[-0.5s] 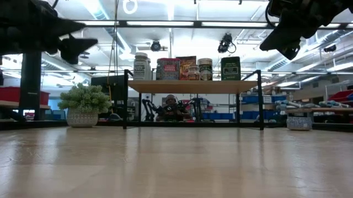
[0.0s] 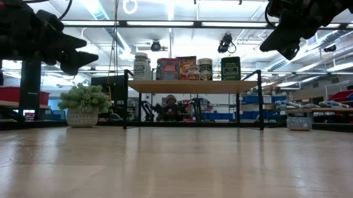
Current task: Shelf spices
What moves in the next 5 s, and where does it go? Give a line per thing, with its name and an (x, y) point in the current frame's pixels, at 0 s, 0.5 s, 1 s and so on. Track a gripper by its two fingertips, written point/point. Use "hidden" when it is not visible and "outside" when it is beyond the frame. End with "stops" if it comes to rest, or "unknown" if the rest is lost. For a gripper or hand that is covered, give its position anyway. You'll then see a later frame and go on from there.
robot's left gripper: (97, 57)/(85, 45) (96, 49)/(82, 37) (96, 48)/(81, 36) (96, 42)/(81, 29) (92, 38)/(86, 34) (87, 36)/(87, 36) stops
robot's right gripper: (261, 49)/(261, 49) (260, 48)/(260, 48) (259, 47)/(259, 47) (259, 46)/(259, 46) (256, 41)/(255, 41) (254, 28)/(254, 29) (273, 43)/(272, 43) (272, 56)/(271, 57) (278, 60)/(278, 61) (284, 58)/(283, 58) (283, 47)/(282, 48)

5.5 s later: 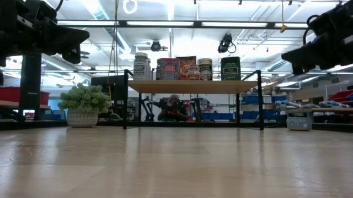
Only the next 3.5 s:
robot's right gripper: (282, 58)/(282, 58) (284, 89)/(283, 89) stops

